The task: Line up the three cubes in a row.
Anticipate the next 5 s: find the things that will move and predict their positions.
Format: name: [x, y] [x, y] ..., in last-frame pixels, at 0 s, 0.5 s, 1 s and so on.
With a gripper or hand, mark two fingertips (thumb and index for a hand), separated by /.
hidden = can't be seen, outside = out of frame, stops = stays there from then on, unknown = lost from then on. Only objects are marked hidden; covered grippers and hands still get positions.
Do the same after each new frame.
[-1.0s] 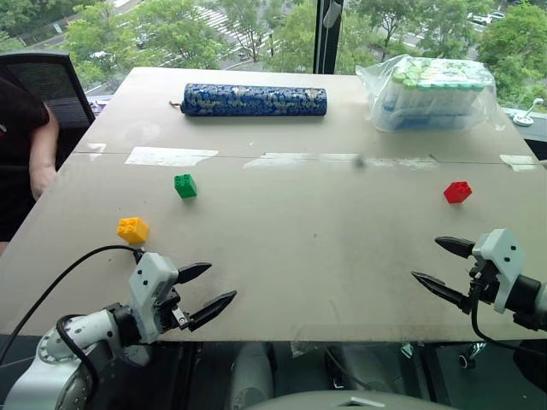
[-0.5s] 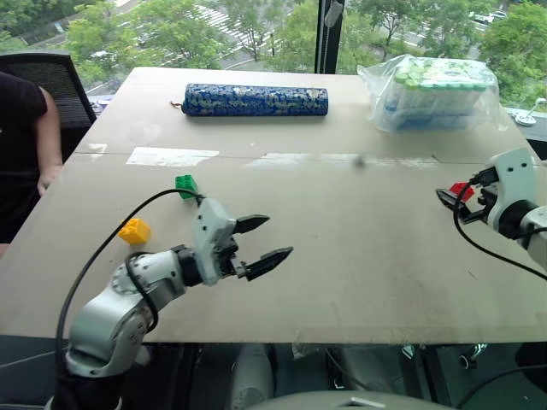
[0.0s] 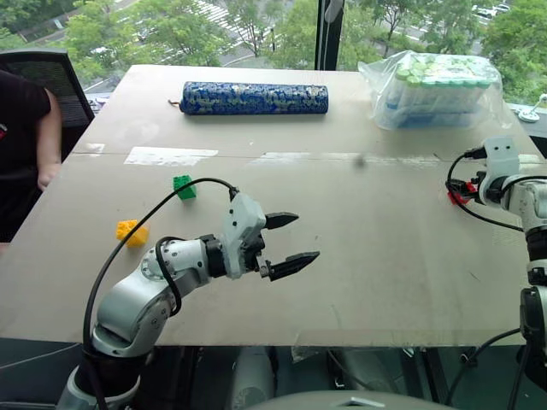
red cube: [461, 192] [422, 200] [374, 208] [343, 212] [342, 214] [342, 215] [346, 215] stops
green cube: [185, 186] [185, 186] [185, 186] [185, 186] [185, 186] [191, 185] [206, 182] [222, 179] [271, 201] [301, 209] [302, 218]
yellow cube: [132, 232] [132, 232] [132, 232] [132, 232] [132, 232] [132, 232] hidden hidden hidden [141, 224] [141, 224]
left gripper: [299, 216]/[320, 253] [286, 227]/[306, 264] [270, 238]/[289, 277] [259, 246]/[278, 286] [257, 248]/[275, 289] [250, 236]/[269, 271] [240, 207]/[258, 230] [230, 178]/[247, 189] [283, 198]/[288, 212] [311, 208]/[312, 223] [311, 203]/[310, 230]
right gripper: [471, 180]/[447, 183] [424, 191]/[411, 202] [368, 201]/[363, 217] [332, 205]/[333, 227] [330, 202]/[331, 232] [337, 198]/[335, 233] [358, 192]/[347, 231] [378, 186]/[358, 229] [402, 208]/[381, 256] [421, 231]/[399, 278] [420, 230]/[397, 278]
human hand: [40, 188]/[45, 190] [40, 187]/[45, 190] [39, 187]/[45, 190] [35, 189]/[42, 193] [11, 201]/[24, 206] [5, 215]/[16, 227] outside outside outside outside outside

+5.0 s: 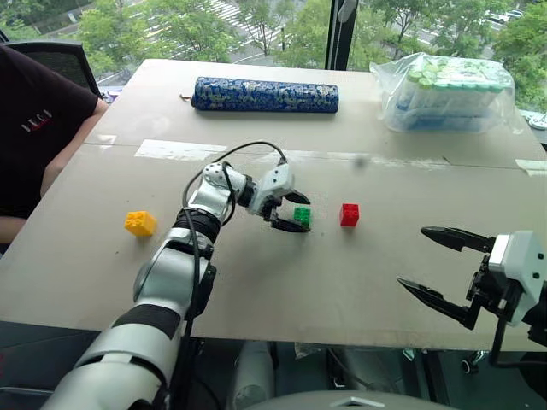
yellow cube: [141, 224] hidden [151, 216] [150, 219] [150, 219] [150, 219] [145, 221] [145, 222] [147, 222] [189, 218] [231, 214]
left gripper: [311, 203]/[310, 230] [257, 206]/[266, 235] [282, 208]/[294, 235] [313, 208]/[313, 231] [314, 208]/[316, 226] [317, 203]/[318, 231] [265, 200]/[273, 222] [190, 212]/[214, 220] [134, 223]/[163, 220] [182, 216]/[201, 220] [229, 210]/[238, 221]
right gripper: [420, 230]/[397, 278] [388, 213]/[371, 264] [367, 209]/[354, 261] [386, 223]/[367, 274] [400, 227]/[377, 278] [405, 229]/[382, 280] [392, 225]/[373, 278] [369, 217]/[358, 274] [351, 211]/[346, 271] [369, 215]/[359, 271] [386, 219]/[372, 271]

